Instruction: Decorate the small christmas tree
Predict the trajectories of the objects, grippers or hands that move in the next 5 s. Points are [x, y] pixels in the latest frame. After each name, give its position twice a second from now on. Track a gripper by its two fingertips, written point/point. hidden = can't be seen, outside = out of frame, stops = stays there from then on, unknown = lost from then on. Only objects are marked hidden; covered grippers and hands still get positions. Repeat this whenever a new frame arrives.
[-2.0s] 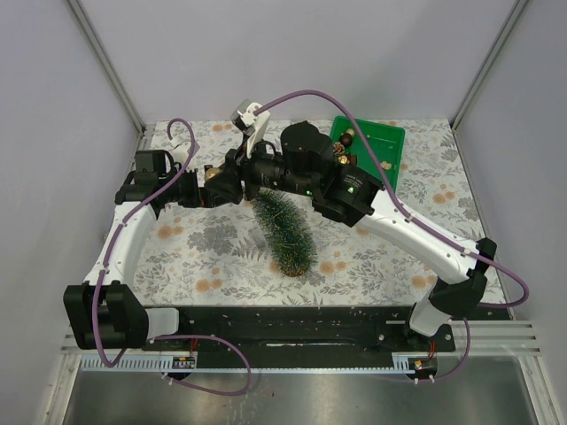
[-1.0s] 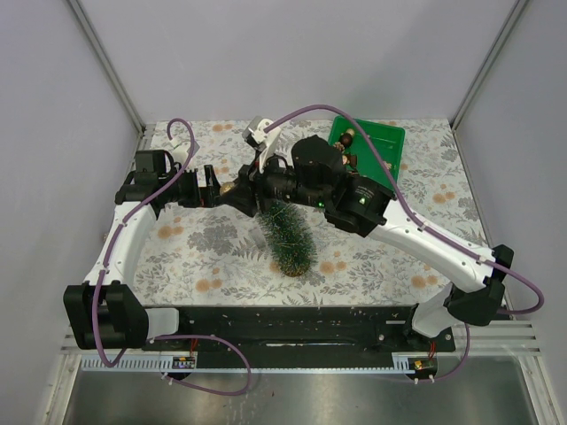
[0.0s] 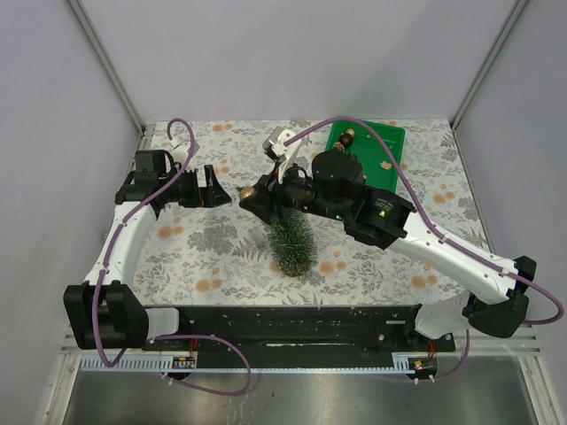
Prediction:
large gold bauble: [248, 195] [243, 203] [240, 205] stops
brown ribbon bow decoration: hidden hidden hidden [344, 172] [343, 172] [343, 173] [343, 162] [343, 143] [332, 152] [313, 172] [294, 193]
robot's left gripper: [208, 198]/[230, 198] [213, 184]/[234, 184] [229, 185]/[249, 187] [209, 182]/[234, 182] [190, 184]/[215, 181] [192, 189]/[217, 186] [194, 193]/[218, 190] [193, 193]/[218, 190] [194, 193]/[218, 190] [199, 190]/[222, 189] [216, 188]/[237, 192]
robot's right gripper: [241, 202]/[251, 189] [240, 203]/[253, 187] [247, 198]/[261, 181] [312, 109]/[338, 103] [353, 141]/[372, 149] [347, 166]/[357, 170] [352, 175]/[352, 175] [360, 134]/[360, 134] [352, 137]/[352, 137] [322, 170]/[322, 170] [301, 181]/[301, 181]

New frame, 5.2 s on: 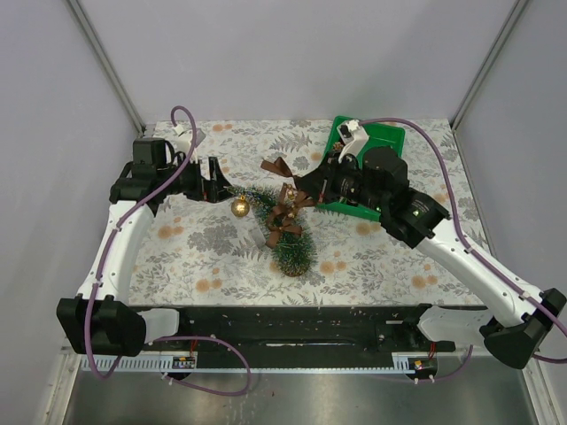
brown ribbon bow decoration: [284, 203] [287, 211] [291, 220] [294, 228] [299, 227] [297, 227] [292, 228] [298, 228] stops
robot's right gripper: [297, 181]/[297, 181] [289, 191]/[293, 190] [288, 195]/[299, 193] [296, 193]/[314, 189] [311, 191]/[325, 188] [304, 227]/[305, 226] [282, 242]/[282, 242] [288, 237]/[300, 228] [321, 129]/[343, 128] [343, 135]/[362, 141] [335, 146]/[350, 151]

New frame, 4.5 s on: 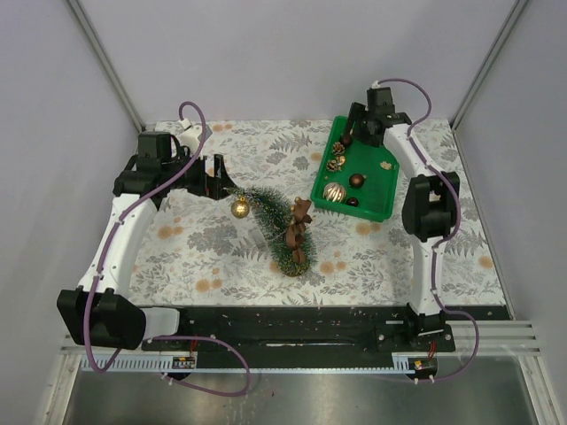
small gold bauble: [341, 160] [341, 160] [342, 162] [347, 163] [346, 149] [318, 152] [313, 156] [349, 169] [377, 185] [382, 183] [383, 183]
robot's left gripper: [214, 181]/[237, 188] [214, 183]/[237, 190] [214, 183]/[237, 190] [215, 186]/[237, 193] [215, 189]/[238, 196] [219, 190]/[241, 197] stops
robot's right gripper: [343, 136]/[362, 142] [335, 146]/[350, 151] [337, 160]/[348, 164] [342, 168]/[350, 171] [345, 145]/[353, 149] [317, 151]/[324, 152] [303, 166]/[306, 164] [357, 150]/[366, 155] [373, 183]/[385, 187] [376, 180]/[390, 185] [382, 180]/[391, 183]

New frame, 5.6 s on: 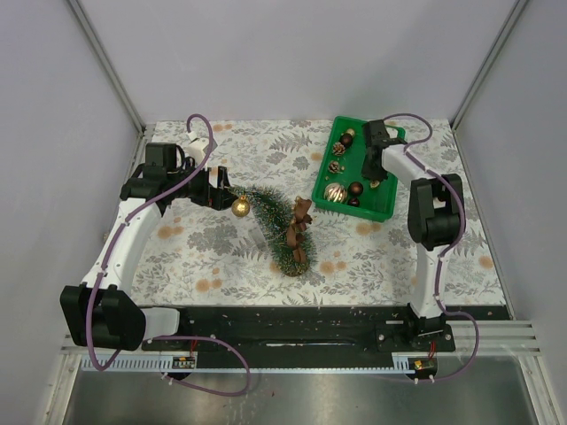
small gold bauble: [375, 182] hidden [369, 177] [369, 177] [368, 176] hidden hidden hidden hidden hidden [397, 145]
robot's right gripper: [371, 179]/[375, 180] [353, 184]/[363, 184] [363, 167]/[380, 169] [362, 177]/[377, 182] [362, 175]/[373, 179] [366, 174]/[370, 176] [369, 149]/[384, 154] [382, 140]/[397, 146] [385, 142]/[399, 147] [387, 144]/[397, 148] [395, 141]/[401, 144]

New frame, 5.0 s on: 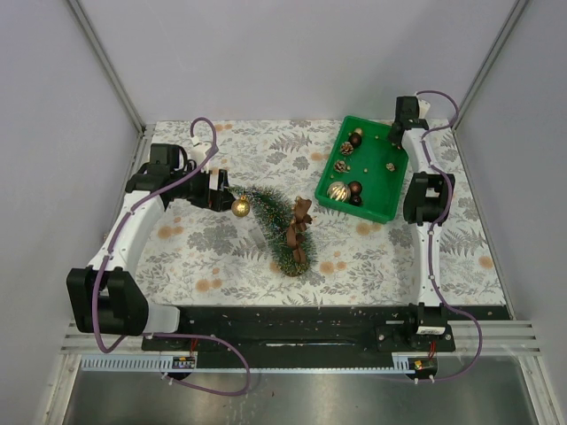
small gold bauble: [397, 145] [384, 155] [367, 168] [351, 163] [317, 152] [298, 161] [285, 178] [277, 189] [274, 184] stops
robot's left gripper: [217, 198]/[238, 205] [217, 200]/[238, 206] [217, 203]/[238, 209] [218, 203]/[239, 209] [221, 197]/[241, 203] [227, 196]/[245, 202] [230, 192]/[247, 199] [231, 188]/[248, 196] [234, 184]/[251, 193] [238, 185]/[255, 194] [240, 183]/[257, 193]
robot's right gripper: [395, 141]/[402, 144] [385, 152]/[392, 155] [364, 165]/[371, 170] [353, 156]/[359, 161] [318, 138]/[323, 138] [297, 160]/[301, 159] [284, 179]/[287, 177] [276, 188]/[279, 185] [273, 184]/[276, 181] stops

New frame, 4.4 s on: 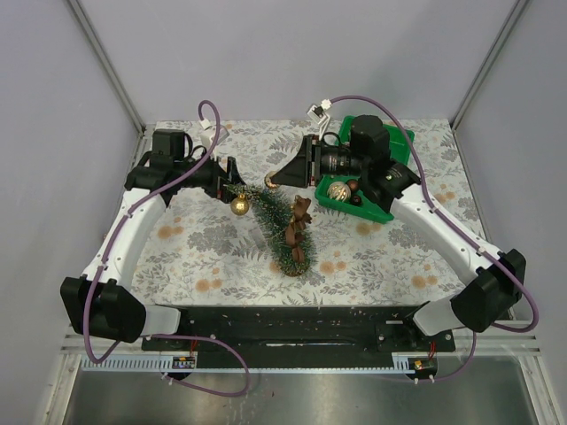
small gold bauble: [272, 180] [273, 180] [274, 181] [274, 178] [272, 178] [270, 180] [273, 181] [275, 182] [276, 177] [285, 176] [287, 179]
robot's right gripper: [272, 180]/[275, 177] [273, 180]/[276, 178] [273, 181]/[277, 179] [274, 177]/[277, 175] [274, 178]/[276, 177] [270, 179]/[273, 178] [274, 182]/[277, 181] [274, 181]/[277, 180] [272, 178]/[276, 178] [285, 177]/[290, 175] [287, 176]/[291, 174]

